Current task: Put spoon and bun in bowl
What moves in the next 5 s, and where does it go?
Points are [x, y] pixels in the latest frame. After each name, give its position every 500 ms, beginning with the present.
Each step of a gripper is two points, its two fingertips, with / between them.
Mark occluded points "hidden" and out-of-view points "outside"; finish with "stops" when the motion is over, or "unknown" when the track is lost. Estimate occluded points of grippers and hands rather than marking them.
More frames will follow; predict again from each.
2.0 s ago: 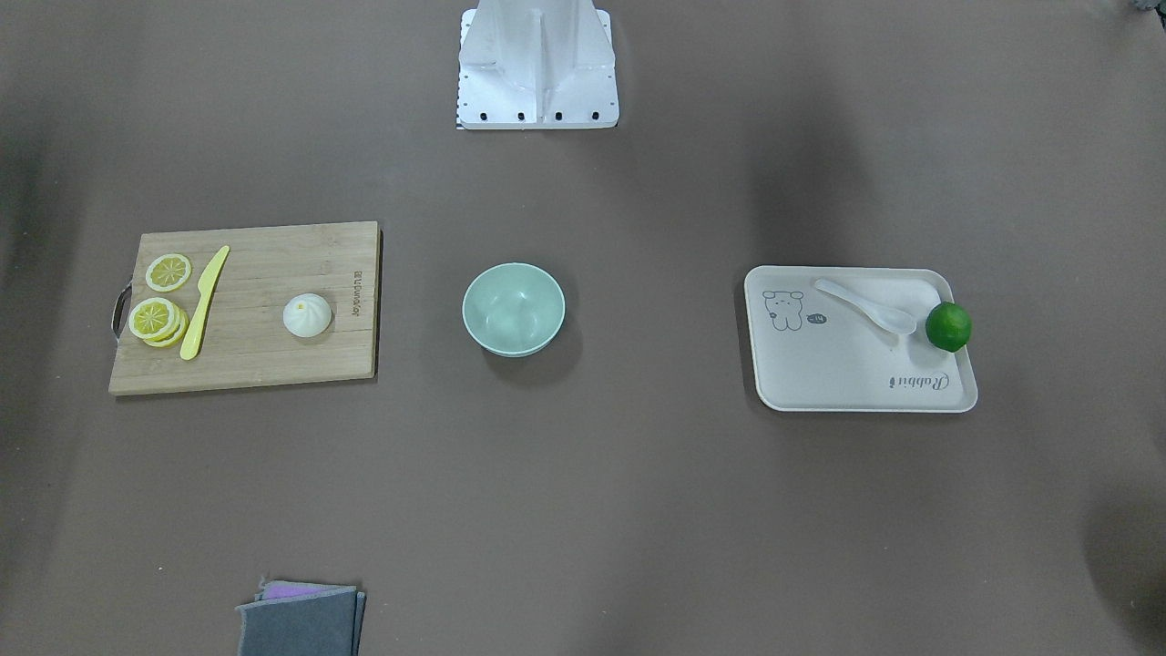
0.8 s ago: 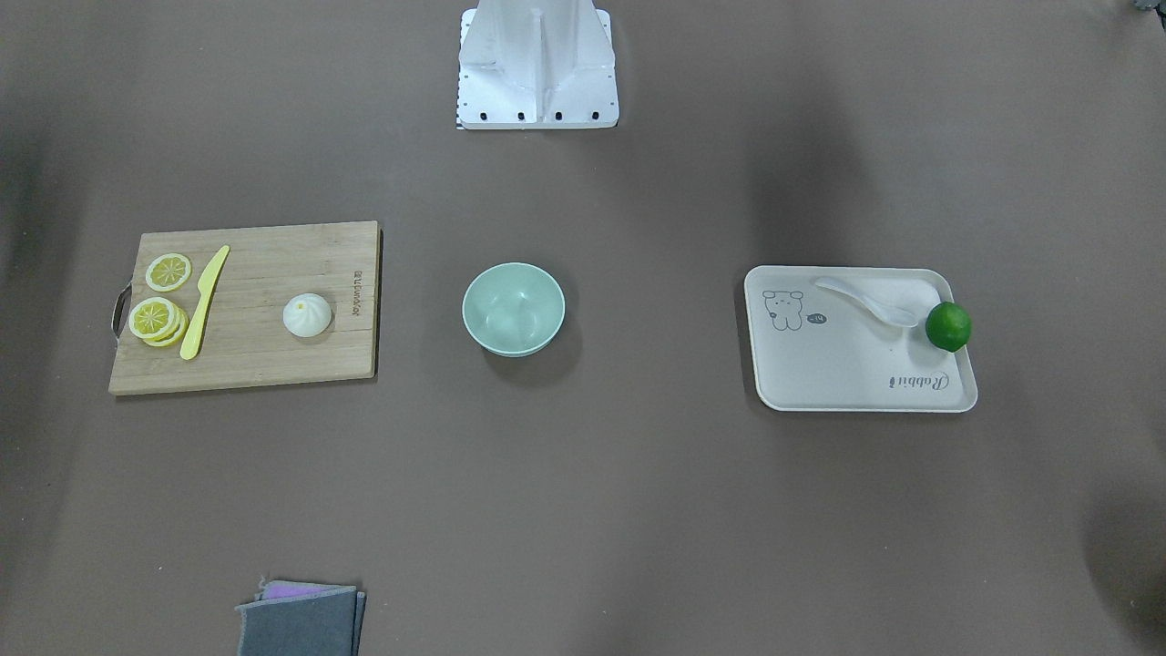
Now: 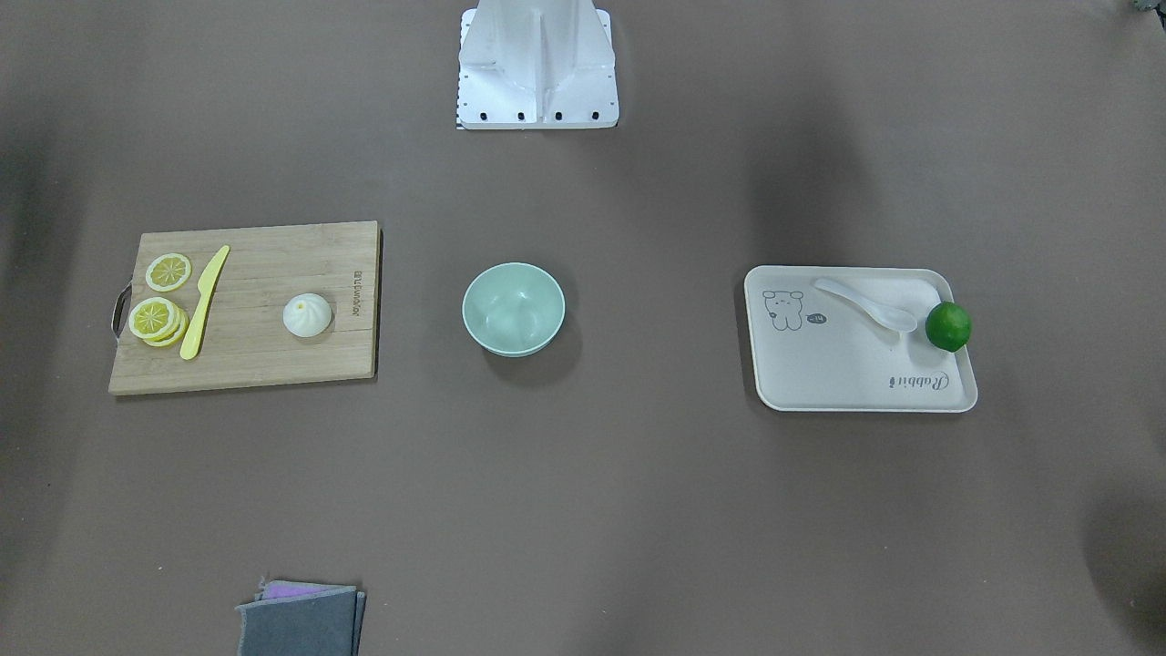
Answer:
robot's left gripper: outside outside outside [1111, 240]/[1047, 216] [964, 273]/[909, 256] [932, 297]/[872, 299] [908, 292]/[851, 302] [882, 293]/[830, 304] [879, 302]/[836, 312] stops

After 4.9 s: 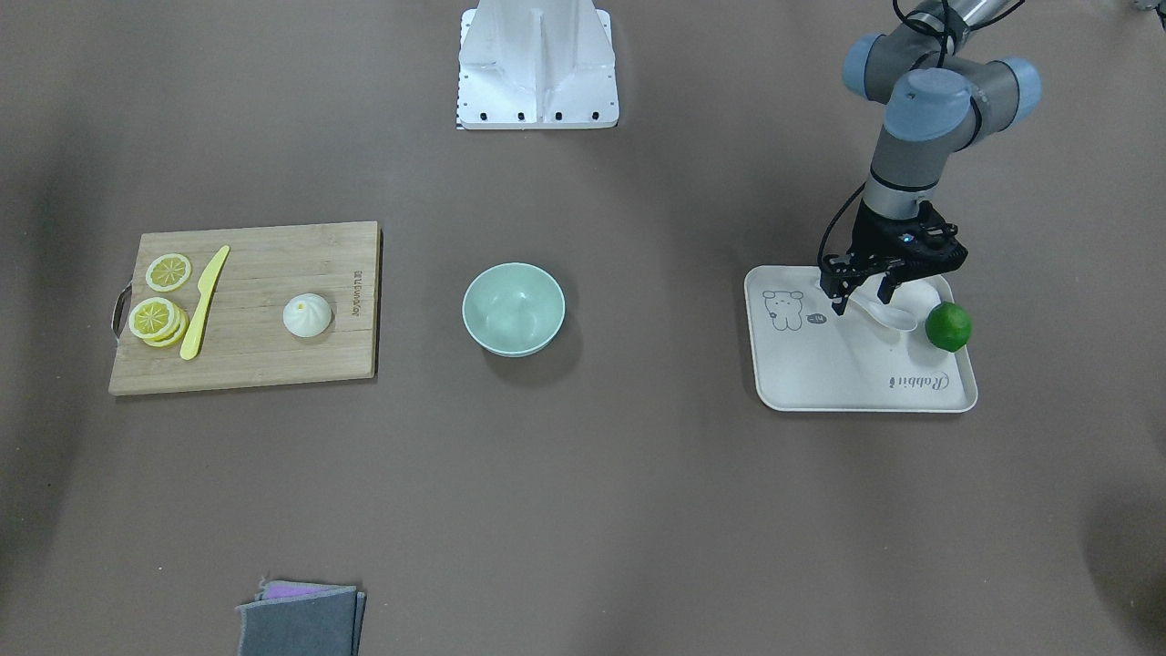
white ceramic spoon: [871, 306] [871, 306] [871, 306] [870, 315] [844, 325] [780, 321] [691, 303] [603, 284] [545, 273] [531, 273] [517, 273]
robot's left gripper: [881, 304]/[839, 314] [881, 303]/[839, 313] [872, 300]/[833, 310] [859, 301]/[845, 304] [845, 296]/[833, 297] [722, 298]/[709, 298] [627, 274]/[613, 273] [576, 266]/[563, 265] [539, 252]/[525, 250] [519, 251]/[507, 250] [521, 255]/[508, 253]
robot's right gripper: outside outside outside outside outside outside [68, 280]/outside [223, 269]/[149, 271] [279, 275]/[208, 278] [312, 287]/[241, 292] [330, 299]/[260, 303]

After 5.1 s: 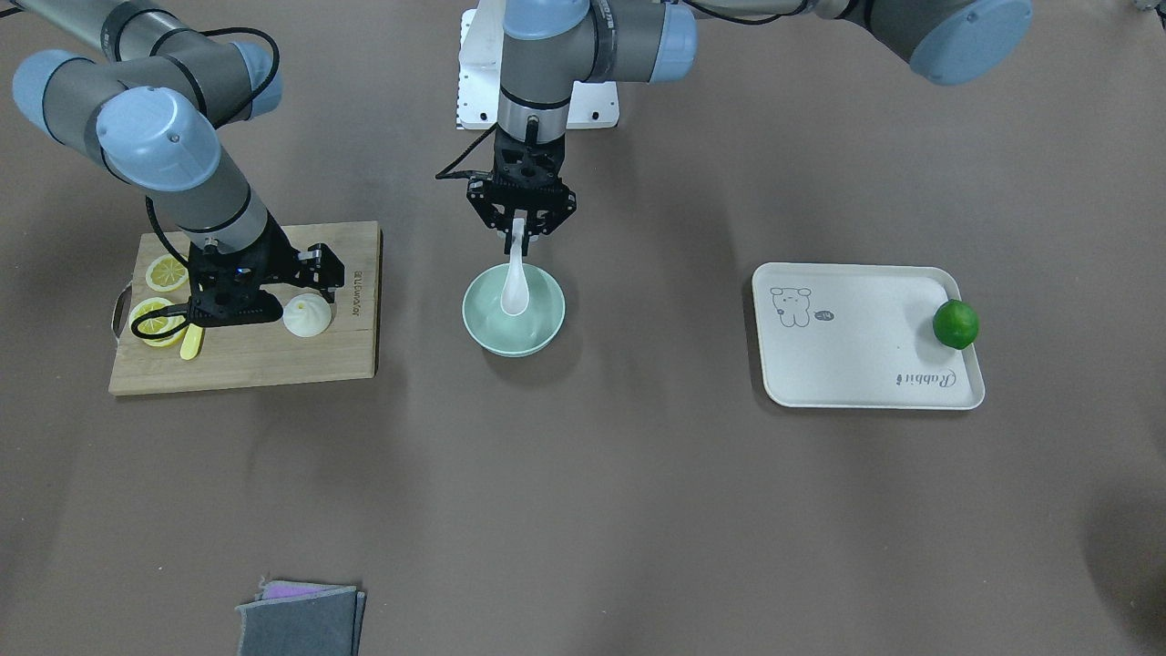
white ceramic spoon: [516, 273] [516, 282] [516, 291] stops
white steamed bun: [308, 315] [314, 314] [320, 313] [334, 313] [387, 319] [441, 323] [497, 325] [514, 329] [503, 332] stops
robot's left gripper: [521, 255]/[509, 254] [525, 260]/[509, 259] [553, 264]/[491, 257] [576, 271]/[508, 262] [774, 309]/[701, 291] [990, 331]/[903, 309] [1063, 329]/[972, 307] [1074, 329]/[984, 306] [1096, 326]/[1010, 308] outside/[1130, 271] outside
robot's right gripper: [330, 301]/[261, 306] [334, 321]/[267, 325] [339, 315]/[292, 316] [339, 304]/[323, 305] [380, 315]/[370, 316] [463, 322]/[455, 322] [511, 306]/[495, 306] [559, 290]/[493, 293] [452, 264]/[372, 265] [114, 272]/[11, 274] outside

